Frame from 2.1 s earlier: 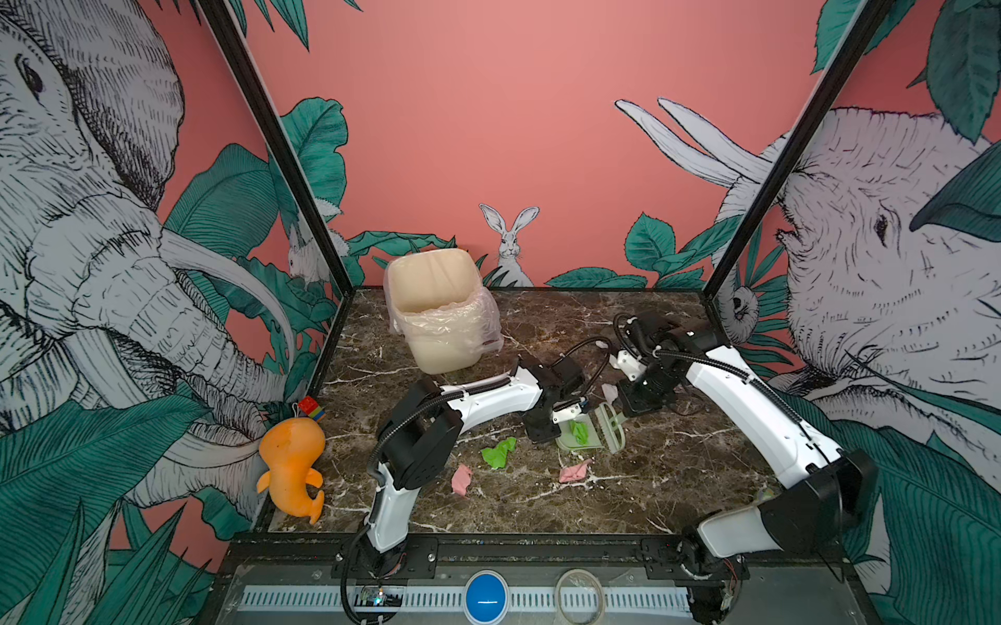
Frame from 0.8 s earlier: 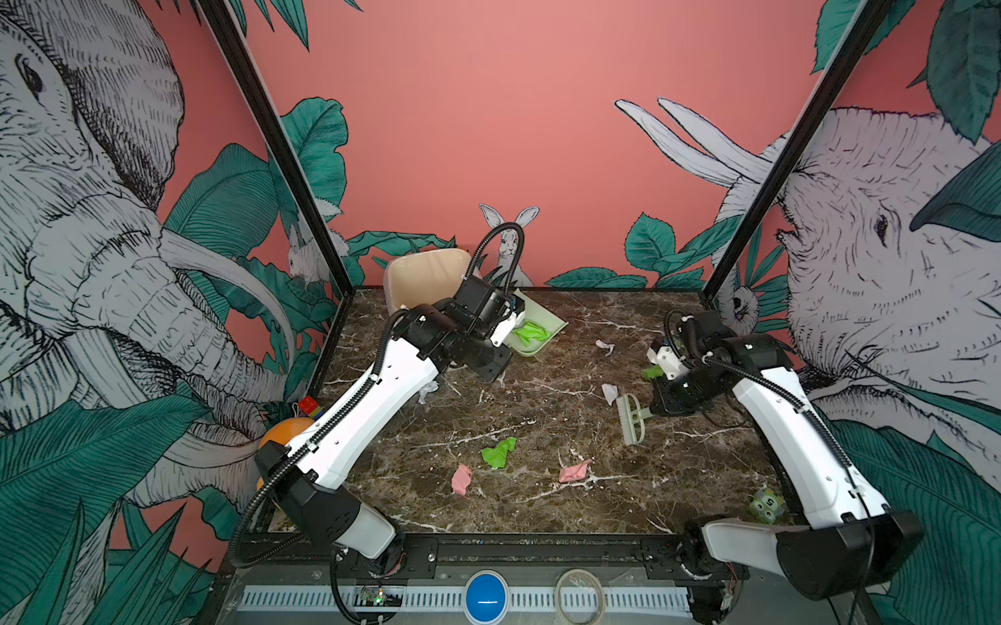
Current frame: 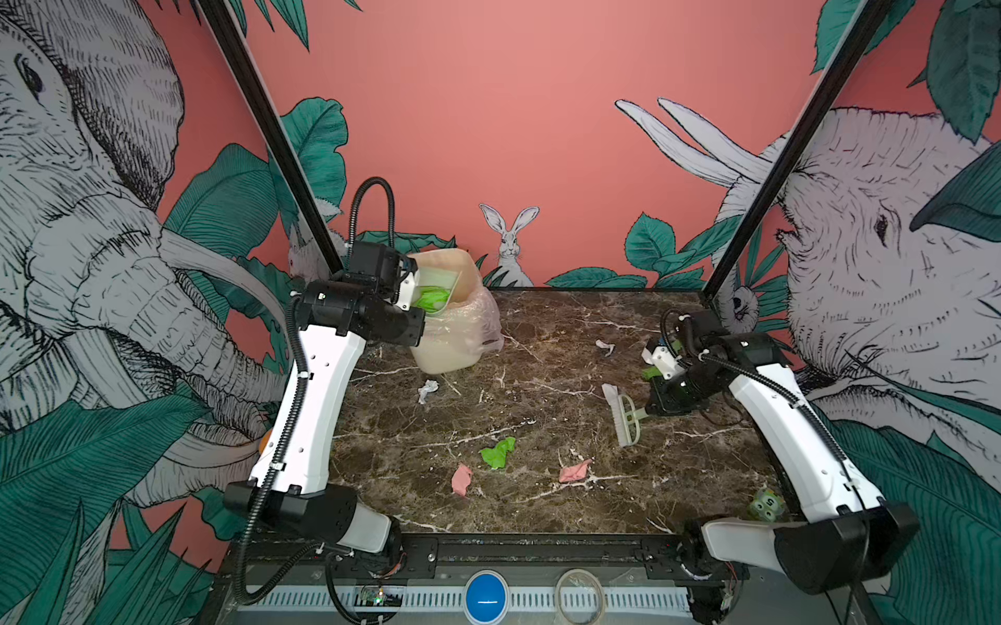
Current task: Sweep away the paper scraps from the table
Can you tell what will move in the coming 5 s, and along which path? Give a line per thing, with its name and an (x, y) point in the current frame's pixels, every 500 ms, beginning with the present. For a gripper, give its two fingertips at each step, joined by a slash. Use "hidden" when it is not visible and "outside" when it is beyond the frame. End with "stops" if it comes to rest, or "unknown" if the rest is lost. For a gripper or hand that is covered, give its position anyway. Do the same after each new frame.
pale green dustpan: (429, 291) (410, 283) (419, 280) (427, 272) (424, 269) (420, 265) (431, 256) (482, 270) (516, 343) (533, 393) (548, 429)
pale green hand brush: (630, 417) (627, 419) (625, 420) (623, 420) (620, 422) (617, 423) (609, 428) (574, 454) (571, 476) (602, 467) (636, 447)
green paper scrap: (430, 298) (411, 287) (419, 287) hidden hidden hidden hidden hidden hidden hidden hidden
pink paper scrap: (574, 472) (574, 472) (574, 472) (574, 472) (574, 472) (574, 472) (574, 472) (574, 472) (581, 470) (604, 459) (620, 449)
robot's left gripper: (411, 330)/(418, 331) (387, 315)/(394, 317) (379, 304)/(386, 307) (385, 289)/(390, 294) (392, 287)/(394, 293) (397, 279)/(398, 285) (393, 265)/(396, 271) (450, 295)/(455, 301) (480, 363)/(484, 368) (496, 412)/(500, 417) (510, 444)/(514, 450)
robot's right gripper: (647, 410)/(647, 410) (643, 409)/(644, 409) (641, 409)/(642, 409) (641, 410)/(641, 410) (637, 412)/(638, 412) (636, 412)/(637, 412) (630, 421)/(631, 421) (591, 439)/(591, 439) (582, 469)/(583, 469) (622, 457)/(623, 457) (644, 438)/(645, 437)

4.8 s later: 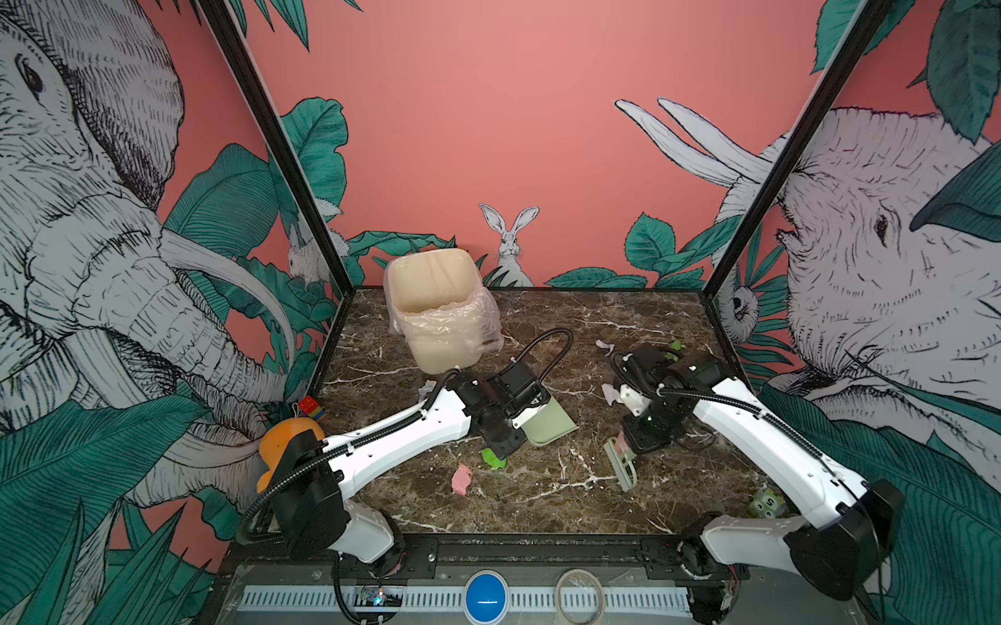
pale green dustpan: (541, 420) (557, 443) (567, 466) (573, 468) (574, 465) (574, 464) (574, 464) (575, 464) (581, 449) (568, 413) (539, 365)
pale green hand brush: (624, 458) (643, 440) (647, 436) (641, 444) (630, 444) (634, 442) (628, 441) (610, 436) (634, 424) stops
pink paper scrap: (623, 447) (619, 450) (619, 450) (616, 451) (608, 454) (604, 457) (597, 459) (584, 461) (588, 450) (575, 414) (543, 368)
robot's left gripper: (505, 436)/(509, 441) (526, 464)/(530, 470) (530, 475)/(533, 481) (538, 468)/(540, 474) (538, 466)/(540, 472) (539, 467)/(541, 473) (538, 467)/(540, 474) (539, 467)/(541, 473) (545, 458)/(548, 465) (535, 430)/(538, 436) (507, 394)/(512, 399)
robot's right gripper: (634, 450)/(634, 450) (663, 431)/(663, 431) (653, 426)/(654, 426) (647, 434)/(648, 434) (637, 435)/(638, 435) (642, 429)/(643, 429) (626, 437)/(627, 437) (610, 431)/(611, 431) (651, 417)/(651, 417) (660, 428)/(661, 428) (651, 423)/(652, 424)

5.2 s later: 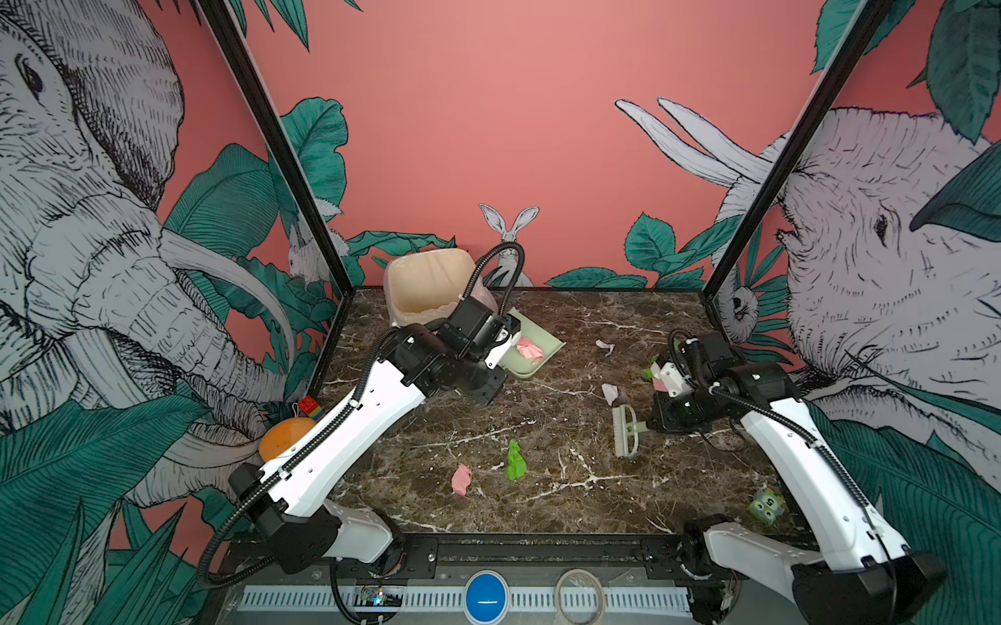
pale green dustpan: (526, 345) (450, 310) (404, 294) (398, 282) (416, 271) (427, 267) (426, 261) (429, 251) (440, 274) (461, 334) (483, 366)
pale green hand brush: (632, 430) (624, 428) (621, 428) (620, 428) (619, 429) (617, 431) (615, 431) (600, 432) (549, 435) (516, 444) (548, 451)
pink paper scrap: (529, 348) (454, 316) (407, 305) hidden hidden hidden hidden hidden hidden hidden hidden
green paper scrap: (516, 461) (516, 461) (516, 461) (516, 461) (516, 461) (516, 461) (516, 461) (516, 461) (517, 461) (518, 461) (549, 462)
robot's left gripper: (490, 378)/(496, 383) (426, 349)/(433, 352) (386, 339)/(394, 340) (372, 312)/(379, 314) (384, 305)/(390, 309) (393, 294)/(397, 300) (397, 281)/(399, 287) (393, 267)/(396, 273) (414, 311)/(421, 316) (431, 369)/(437, 373) (449, 393)/(455, 397)
robot's right gripper: (648, 424)/(648, 424) (640, 422)/(641, 422) (638, 421)/(639, 421) (637, 421)/(638, 421) (636, 422)/(637, 422) (636, 423)/(637, 423) (634, 424)/(635, 425) (631, 425)/(632, 425) (566, 429)/(567, 429) (526, 438)/(526, 438) (565, 441)/(565, 441)

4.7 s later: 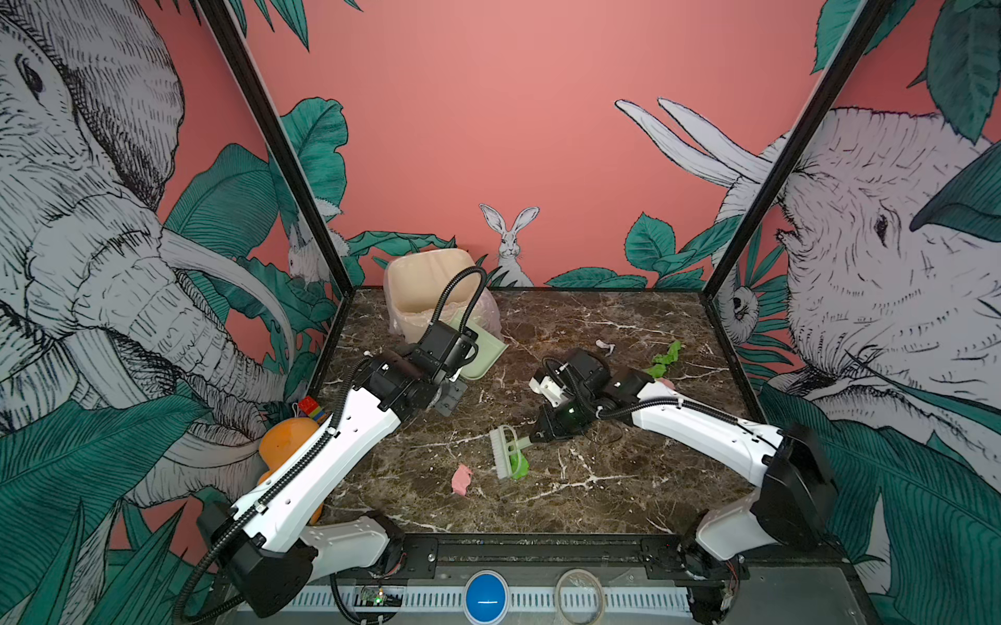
pale green dustpan: (471, 353) (491, 375) (515, 414) (537, 455) (549, 467) (559, 472) (561, 470) (561, 470) (561, 470) (561, 470) (565, 457)
pale green hand brush: (515, 448) (571, 453) (596, 445) (635, 439) (637, 442) (631, 445) (619, 448) (625, 446) (606, 447) (591, 454) (607, 439)
green paper scrap: (518, 461) (569, 463) (599, 459) (602, 459) (602, 459) (602, 459) (599, 460) (595, 461) (588, 462) (568, 466) (566, 456)
robot's left gripper: (440, 382)/(446, 386) (459, 403)/(465, 407) (484, 438)/(488, 443) (502, 470)/(506, 476) (514, 485)/(517, 491) (521, 481)/(524, 487) (525, 478)/(527, 484) (525, 478)/(528, 484) (526, 478)/(528, 484) (525, 478)/(528, 485) (529, 467)/(532, 473)
robot's right gripper: (532, 439)/(532, 439) (587, 445)/(588, 445) (612, 442)/(613, 442) (648, 434)/(649, 434) (649, 439)/(650, 439) (639, 438)/(639, 437) (624, 442)/(625, 442) (632, 438)/(633, 438) (613, 443)/(614, 443) (589, 446)/(590, 446) (616, 434)/(617, 434)

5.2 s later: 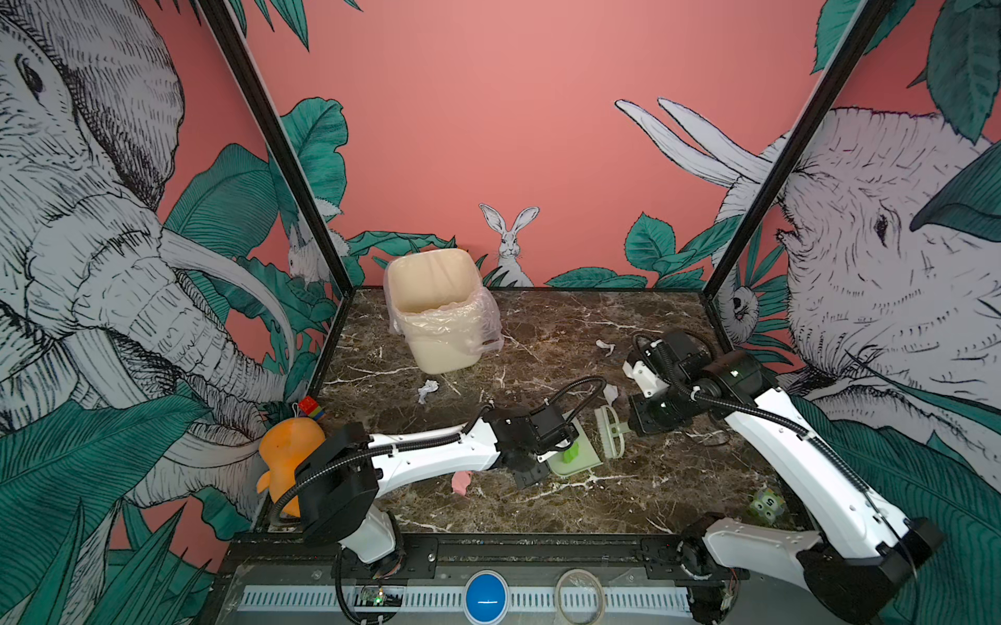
pale green dustpan: (566, 450) (547, 411) (506, 363) (444, 329) (400, 308) (392, 277) (408, 275) (416, 267) (416, 260) (416, 253) (425, 255)
green paper scrap: (568, 450) (549, 414) (507, 368) (444, 337) (402, 315) (392, 282) (407, 280) hidden hidden hidden hidden
robot's left gripper: (529, 461)/(532, 467) (519, 440)/(523, 445) (475, 396)/(481, 400) (421, 369)/(427, 371) (381, 352)/(388, 353) (371, 310)/(378, 311) (376, 303)/(383, 306) (378, 293)/(383, 298) (387, 285)/(390, 291) (387, 277)/(389, 283) (393, 283)/(397, 288)

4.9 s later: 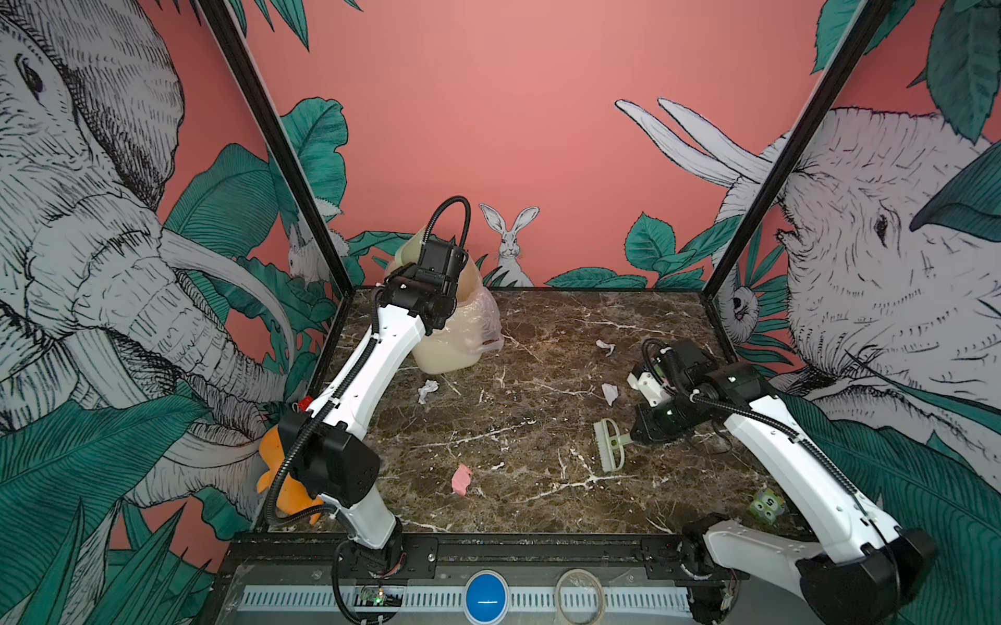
pale green dustpan: (418, 253) (473, 272) (525, 363) (535, 398) (535, 417) (535, 435) (538, 453) (551, 454) stops
pale green hand brush: (616, 442) (648, 411) (648, 390) (637, 382) (624, 391) (610, 401) (603, 409) (610, 416) (610, 418) (601, 422) (590, 425)
white paper scrap: (610, 392) (610, 392) (610, 392) (609, 393) (600, 406) (592, 420) (585, 430) (585, 430) (585, 430) (582, 431) (576, 433)
robot's left gripper: (391, 283)/(395, 289) (440, 304)/(446, 309) (492, 387)/(496, 392) (505, 420)/(510, 424) (510, 435)/(514, 439) (497, 450)/(501, 455) (504, 470)/(508, 475) (515, 465)/(519, 470) stops
robot's right gripper: (632, 436)/(633, 436) (659, 407)/(660, 406) (652, 385)/(652, 385) (640, 378)/(641, 377) (622, 378)/(622, 377) (592, 400)/(593, 399) (605, 400)/(606, 399) (611, 408)/(611, 407) (610, 409)/(610, 409) (603, 413)/(604, 413) (590, 421)/(590, 421)

